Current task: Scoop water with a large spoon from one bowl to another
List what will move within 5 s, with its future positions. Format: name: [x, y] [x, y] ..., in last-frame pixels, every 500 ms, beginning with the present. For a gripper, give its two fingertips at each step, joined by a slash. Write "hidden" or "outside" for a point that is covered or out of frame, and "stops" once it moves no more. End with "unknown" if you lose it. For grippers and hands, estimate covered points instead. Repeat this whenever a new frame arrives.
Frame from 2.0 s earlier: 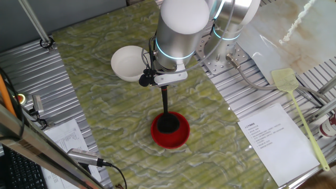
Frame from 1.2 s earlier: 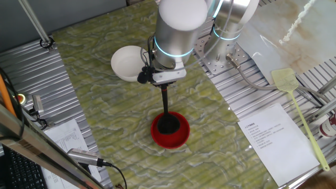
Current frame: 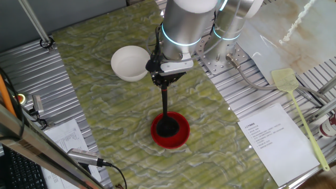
gripper: [166, 84]/[161, 85] [166, 83]/[161, 84] [166, 82]/[161, 83] [166, 82]/[161, 83] [166, 80]/[161, 81] [167, 80]/[162, 81] stops

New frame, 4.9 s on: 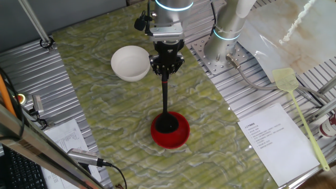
black ladle: [165, 107] [165, 107] [165, 107] [164, 106] [162, 104] [158, 100] [155, 98] [154, 97] [153, 96] [151, 94] [150, 93]
gripper: [167, 77]/[162, 78] [166, 78]/[161, 78] [166, 78]/[161, 78] [166, 77]/[161, 78] [163, 74]/[158, 75] [158, 71]/[153, 71] [156, 68]/[151, 69] [154, 67]/[149, 68] [153, 67]/[148, 68] [151, 66]/[146, 67] [150, 64]/[145, 65]

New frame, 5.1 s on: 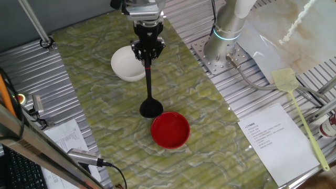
black ladle: [150, 92] [149, 92] [149, 90] [148, 89] [147, 87] [146, 86] [146, 83] [146, 80] [145, 77] [145, 75] [145, 74]
gripper: [149, 64]/[144, 65] [149, 63]/[144, 64] [148, 62]/[143, 62] [147, 60]/[142, 61] [146, 59]/[141, 60] [145, 57]/[140, 58] [144, 55]/[139, 56] [143, 52]/[139, 53] [143, 48]/[138, 49] [142, 46]/[138, 47] [142, 45]/[137, 46]

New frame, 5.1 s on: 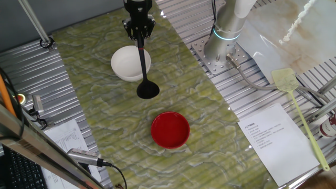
black ladle: [145, 74] [144, 74] [143, 74] [142, 72] [140, 67] [139, 62] [137, 58] [136, 55] [134, 53] [132, 51] [130, 48]
gripper: [142, 45]/[138, 46] [142, 45]/[137, 46] [142, 45]/[137, 46] [141, 43]/[136, 43] [139, 37]/[134, 38] [137, 33]/[132, 34] [135, 30]/[131, 30] [133, 26]/[129, 27] [131, 24]/[127, 25] [129, 22]/[124, 23] [127, 21]/[122, 21]

